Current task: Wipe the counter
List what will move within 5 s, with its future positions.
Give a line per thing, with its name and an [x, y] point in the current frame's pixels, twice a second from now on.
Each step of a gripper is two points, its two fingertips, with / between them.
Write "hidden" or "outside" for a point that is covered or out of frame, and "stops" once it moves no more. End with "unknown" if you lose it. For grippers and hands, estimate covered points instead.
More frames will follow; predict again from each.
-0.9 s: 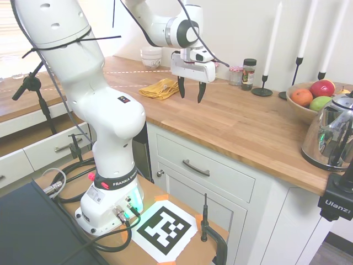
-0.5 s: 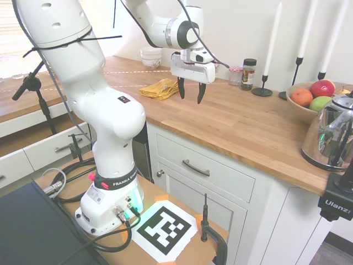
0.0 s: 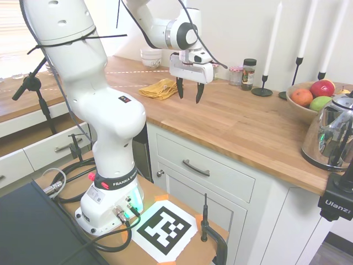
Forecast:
yellow cloth: [162, 89] [162, 89] [162, 89] [162, 89] [162, 89] [162, 90] [163, 90] [164, 90] [164, 91] [177, 94] [202, 99]
robot gripper: [181, 98]/[197, 103] [170, 89]/[184, 93] [162, 82]/[175, 86] [158, 84]/[171, 87] [158, 87]/[171, 89] [159, 87]/[171, 89] [162, 87]/[169, 88] [164, 87]/[168, 88] [165, 87]/[168, 88] [178, 89]/[181, 90] [203, 93]/[206, 94]

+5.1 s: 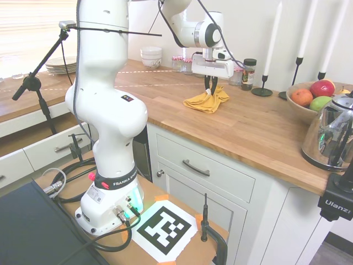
yellow cloth: [207, 100] [223, 106] [241, 114] [256, 122] [257, 123] [241, 115] [215, 106] [189, 98] [172, 91] [166, 89] [165, 89]
robot gripper: [208, 94]/[212, 95] [224, 98]/[227, 100] [242, 109]/[245, 110] [258, 117]/[262, 118] [259, 117]/[263, 119] [242, 110]/[247, 111] [216, 102]/[220, 103] [190, 95]/[193, 96] [173, 89]/[176, 90] [166, 86]/[169, 87] [165, 86]/[169, 87]

